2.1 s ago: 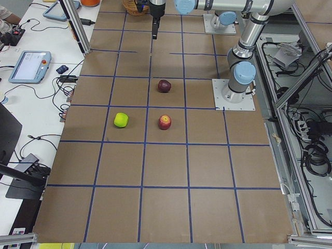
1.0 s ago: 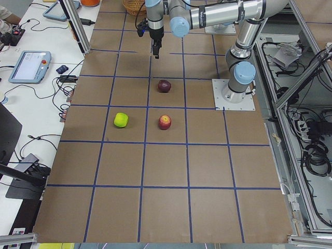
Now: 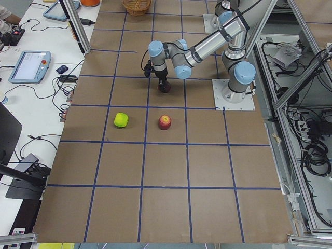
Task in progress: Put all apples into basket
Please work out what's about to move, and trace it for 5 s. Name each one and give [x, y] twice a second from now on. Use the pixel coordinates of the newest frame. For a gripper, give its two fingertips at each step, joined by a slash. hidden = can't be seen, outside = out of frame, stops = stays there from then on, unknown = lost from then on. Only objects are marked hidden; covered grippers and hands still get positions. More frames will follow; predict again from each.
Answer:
dark red apple: [164, 86] [161, 72] [157, 58] [155, 54] [152, 49] [147, 48] hidden hidden hidden [145, 48] hidden
red-yellow apple: [164, 122] [164, 122] [164, 122] [164, 122] [164, 122] [164, 122] [164, 122] [164, 122] [164, 122] [164, 122] [163, 108]
robot's left gripper: [164, 91]/[165, 81] [162, 87]/[162, 78] [158, 62]/[156, 53] [158, 51]/[156, 43] [156, 49]/[154, 40] [149, 45]/[149, 34] [148, 61]/[149, 49] [152, 96]/[157, 83] [157, 122]/[162, 110] [162, 128]/[167, 115] [162, 124]/[165, 114]
robot's right gripper: outside outside outside outside outside outside [158, 0]/outside [150, 14]/[154, 8] [146, 31]/[152, 24] [143, 39]/[150, 34] [140, 45]/[147, 40]

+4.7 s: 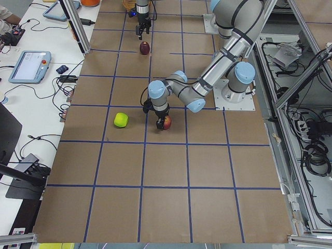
dark red apple: [145, 48] hidden hidden hidden hidden [141, 14] hidden hidden hidden hidden hidden
red-yellow apple: [164, 122] [162, 102] [160, 81] [158, 67] [156, 57] [155, 51] [154, 50] [154, 49] hidden hidden hidden
robot's left gripper: [163, 128]/[167, 117] [161, 118]/[164, 108] [158, 89]/[160, 79] [158, 70]/[157, 61] [157, 59]/[155, 51] [155, 56]/[154, 48] [154, 52]/[154, 44] [153, 51]/[153, 43] [148, 51]/[149, 42] [135, 71]/[138, 60] [123, 95]/[126, 84]
robot's right gripper: [141, 41]/[148, 36] [141, 46]/[148, 41] [143, 49]/[149, 42] [144, 51]/[149, 46] [140, 40]/[146, 35] [139, 11]/[143, 5] outside outside outside outside outside

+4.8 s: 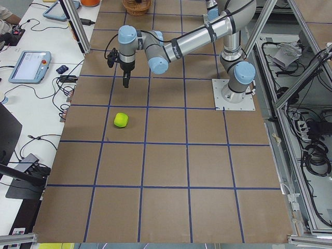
red-yellow apple: hidden hidden hidden [154, 49] hidden hidden hidden hidden [143, 14] [141, 4] hidden
green apple: [121, 120] [121, 120] [121, 121] [121, 121] [126, 105] [132, 90] [138, 75] [145, 64] [152, 53] [153, 49] [153, 48]
robot's left gripper: [127, 86]/[129, 75] [120, 107]/[125, 96] [118, 121]/[124, 110] [119, 127]/[125, 115] [119, 121]/[124, 111] [126, 100]/[131, 89] [138, 79]/[140, 69] [149, 65]/[150, 57] [154, 57]/[155, 50] [153, 54]/[154, 46] [150, 49]/[151, 41]
robot's right gripper: outside outside [139, 11]/[143, 5] [143, 29]/[149, 23] [147, 43]/[153, 37] [150, 49]/[155, 42] [151, 52]/[156, 46] [146, 45]/[151, 41] [141, 22]/[146, 18] [140, 5]/[143, 0] outside

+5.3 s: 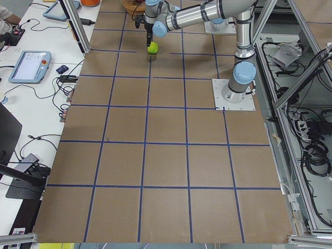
robot's left gripper: [148, 46]/[149, 37] [147, 46]/[147, 36] [157, 47]/[157, 36] [159, 40]/[159, 30] [157, 37]/[158, 27] stops
robot's right gripper: outside [140, 3]/outside [140, 4]/outside [141, 1]/outside [141, 3]/outside [143, 17]/[143, 11] [146, 35]/[146, 29] [150, 46]/[150, 39] [151, 49]/[151, 42] [151, 52]/[150, 45] [150, 51]/[149, 45]

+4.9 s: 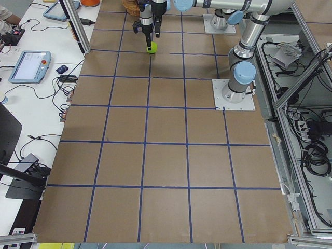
green apple: [151, 48] [144, 27] [139, 13] hidden hidden hidden hidden hidden [139, 6] stops
robot's right gripper: [150, 51]/[149, 46] [142, 36]/[142, 31] [136, 9]/[138, 4] [138, 0]/outside [138, 4]/outside [138, 6]/[138, 0] [139, 3]/outside outside outside outside outside

